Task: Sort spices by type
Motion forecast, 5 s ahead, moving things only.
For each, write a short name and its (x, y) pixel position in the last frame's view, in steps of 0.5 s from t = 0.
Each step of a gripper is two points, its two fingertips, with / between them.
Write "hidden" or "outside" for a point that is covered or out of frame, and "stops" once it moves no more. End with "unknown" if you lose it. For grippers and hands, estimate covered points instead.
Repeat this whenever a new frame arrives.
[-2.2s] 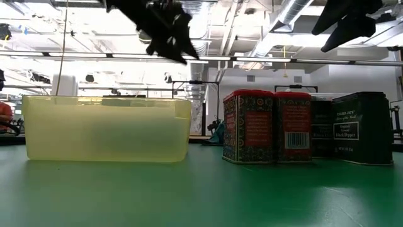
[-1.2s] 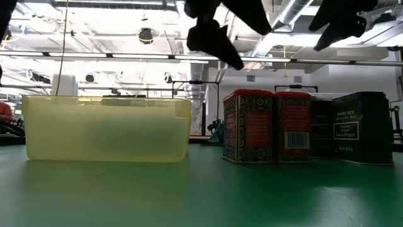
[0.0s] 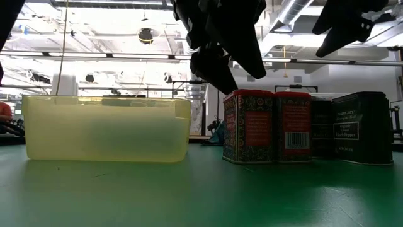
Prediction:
red smoked paprika tin: (248, 127) (248, 127) (238, 121) (229, 116) (199, 65) (140, 84) (130, 114) hidden hidden hidden hidden
robot's left gripper: (238, 99)/(260, 77) (239, 113)/(259, 105) (239, 118)/(253, 112) (225, 107)/(235, 101) (198, 63)/(203, 53) (143, 80)/(142, 71) (132, 108)/(128, 104) (133, 87)/(130, 82) (206, 72)/(213, 50) (263, 86)/(290, 55) (267, 100)/(296, 81)
robot's right gripper: (314, 34)/(318, 56) (315, 34)/(318, 56) (310, 34)/(315, 56) (309, 36)/(314, 56) (302, 41)/(310, 59) (295, 45)/(303, 60) (286, 47)/(295, 62) (285, 47)/(294, 62) (304, 48)/(310, 68) (341, 55)/(344, 71) (341, 52)/(344, 69)

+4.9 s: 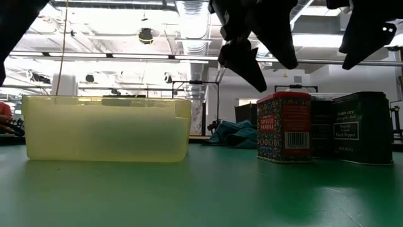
red smoked paprika tin: (285, 127) (285, 127) (282, 127) (265, 125) (227, 118) (190, 111) (160, 106) hidden hidden hidden hidden
robot's left gripper: (264, 92)/(291, 72) (276, 111)/(309, 97) (273, 121)/(300, 109) (255, 114)/(272, 106) (215, 77)/(223, 68) (179, 69)/(185, 60) (162, 104)/(171, 97) (157, 107)/(166, 101) (168, 90)/(179, 83) (160, 110)/(165, 109) (157, 97)/(156, 96)
robot's right gripper: (341, 52)/(344, 68) (355, 51)/(357, 68) (355, 52)/(356, 68) (352, 51)/(355, 68) (348, 47)/(348, 64) (338, 46)/(341, 62) (320, 46)/(325, 62) (317, 47)/(323, 63) (322, 48)/(325, 64) stops

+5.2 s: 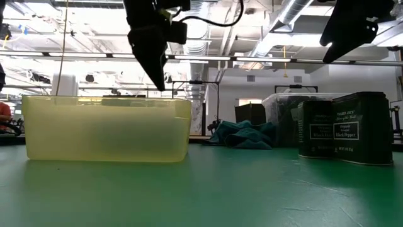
dark green black pepper tin: (320, 129) (320, 129) (320, 129) (320, 129) (320, 129) (320, 129) (320, 129) (315, 128) (281, 117) (214, 97) (146, 76)
robot's left gripper: (164, 90)/(162, 89) (139, 106)/(130, 108) (136, 101)/(122, 103) (198, 87)/(204, 76) (272, 105)/(292, 91) (296, 115)/(321, 106) (306, 112)/(326, 105) (311, 111)/(320, 107) (274, 99)/(281, 94) (212, 41)/(215, 33) (136, 46)/(144, 37)
robot's right gripper: (321, 45)/(325, 62) (320, 45)/(325, 62) (320, 45)/(324, 62) (346, 58)/(346, 72) (368, 57)/(368, 72) (379, 51)/(380, 70) (377, 51)/(380, 69) (374, 50)/(378, 69) (361, 50)/(367, 68) (347, 46)/(354, 64) (323, 40)/(330, 58)

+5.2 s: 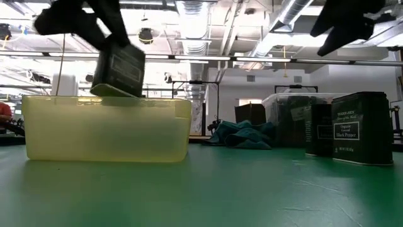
dark green black pepper tin: (118, 68) (99, 103) (91, 118) (86, 121) stops
robot's left gripper: (118, 54)/(129, 44) (90, 95)/(106, 90) (83, 91)/(101, 87) (77, 92)/(101, 89) (94, 70)/(112, 68) (203, 55)/(216, 39) (262, 77)/(273, 65) (309, 84)/(327, 73) (306, 97)/(326, 89) (305, 111)/(322, 104) (311, 120)/(331, 113)
robot's right gripper: (311, 36)/(318, 55) (310, 36)/(316, 56) (311, 38)/(315, 56) (307, 41)/(313, 59) (318, 40)/(317, 61) (322, 49)/(328, 69) (370, 33)/(373, 58) (390, 34)/(393, 57) (368, 36)/(380, 58) (360, 39)/(374, 59) (360, 39)/(374, 59)

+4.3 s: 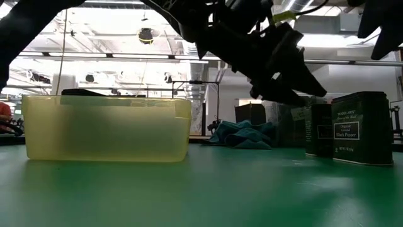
dark green black pepper tin: (324, 131) (324, 131) (324, 131) (309, 119) (283, 100) (221, 68) (171, 75) (146, 101) (147, 124) stops
robot's left gripper: (306, 104)/(324, 94) (306, 110)/(324, 103) (312, 122)/(334, 118) (320, 118)/(330, 114) (290, 96)/(298, 91) (227, 54)/(234, 48) (164, 46)/(176, 39) (145, 89)/(159, 86) (140, 109)/(163, 106) (132, 76)/(161, 73) (166, 43)/(187, 36)
robot's right gripper: (360, 39)/(374, 60) (360, 39)/(374, 59) (359, 39)/(374, 59) (356, 39)/(371, 59) (361, 45)/(374, 62) (342, 42)/(356, 58) (332, 44)/(342, 58) (328, 45)/(338, 60) (330, 46)/(339, 60) (339, 49)/(345, 65) (338, 64)/(360, 78)

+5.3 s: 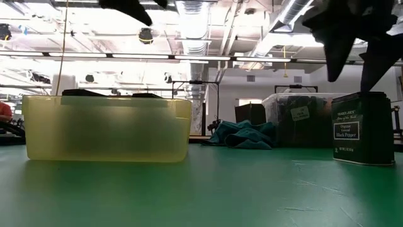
dark green black pepper tin: (147, 124) (147, 124) (147, 124) (147, 124) (147, 124) (147, 124) (147, 124) (147, 124) (146, 124) (140, 124) (139, 124)
dark green black pepper tin: hidden hidden hidden hidden (320, 100) (244, 49) (188, 38) (188, 59) (187, 75) (177, 88) (166, 124)
robot's left gripper: (157, 25)/(172, 9) (132, 15)/outside (129, 15)/outside (128, 15)/outside (126, 8)/outside (103, 40)/(107, 16) (100, 35)/(106, 11) (94, 28)/(97, 1) stops
robot's right gripper: (332, 82)/(364, 92) (336, 111)/(374, 115) (338, 113)/(372, 115) (348, 121)/(366, 122) (313, 94)/(327, 96) (241, 37)/(254, 48) (183, 30)/(199, 42) (194, 44)/(212, 55) (180, 67)/(199, 77) (174, 79)/(191, 88) (170, 79)/(195, 92)

